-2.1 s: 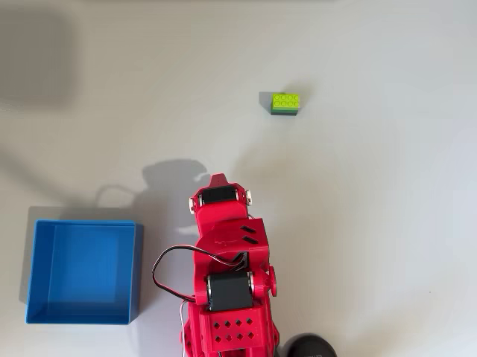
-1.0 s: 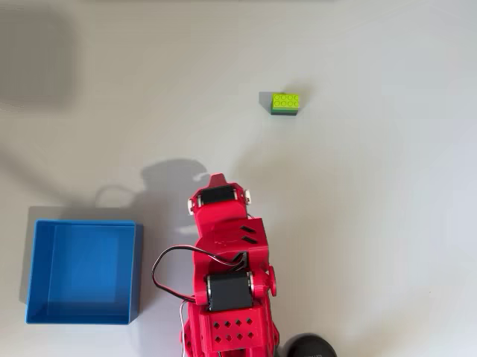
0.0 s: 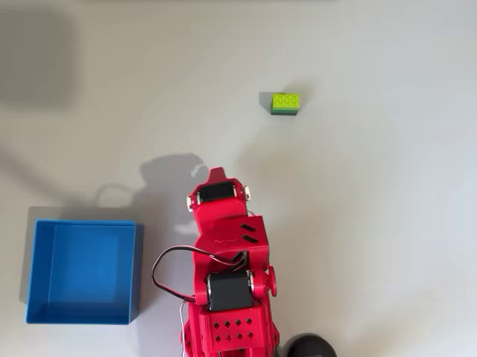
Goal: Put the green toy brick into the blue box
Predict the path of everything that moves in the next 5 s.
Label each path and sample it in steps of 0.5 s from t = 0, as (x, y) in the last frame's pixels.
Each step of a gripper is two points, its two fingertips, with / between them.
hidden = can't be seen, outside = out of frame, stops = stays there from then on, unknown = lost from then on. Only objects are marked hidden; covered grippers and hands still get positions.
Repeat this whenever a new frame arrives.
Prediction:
red robot gripper: (217, 169)/(218, 178) (240, 156)/(240, 171) (268, 127)/(265, 149) (286, 88)/(280, 124) (290, 84)/(283, 118) (290, 85)/(284, 114) (288, 91)/(283, 113) (280, 95)/(277, 111) (244, 88)/(244, 105) (194, 98)/(197, 115) (93, 174)/(105, 187)

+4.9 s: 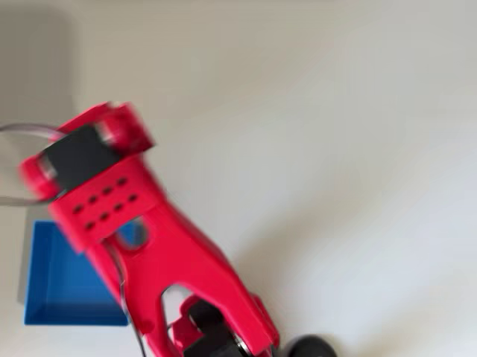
green toy brick: hidden hidden hidden hidden (71, 254) (79, 252) stops
red robot gripper: (104, 155)/(115, 169) (48, 250)/(66, 259) (52, 250)/(69, 259) (56, 251)/(73, 259) (56, 250)/(76, 260) (51, 248)/(79, 261) (30, 251)/(63, 266) (119, 161)/(136, 183) (195, 137)/(200, 156) (225, 171)/(226, 179) (227, 189)/(228, 193)

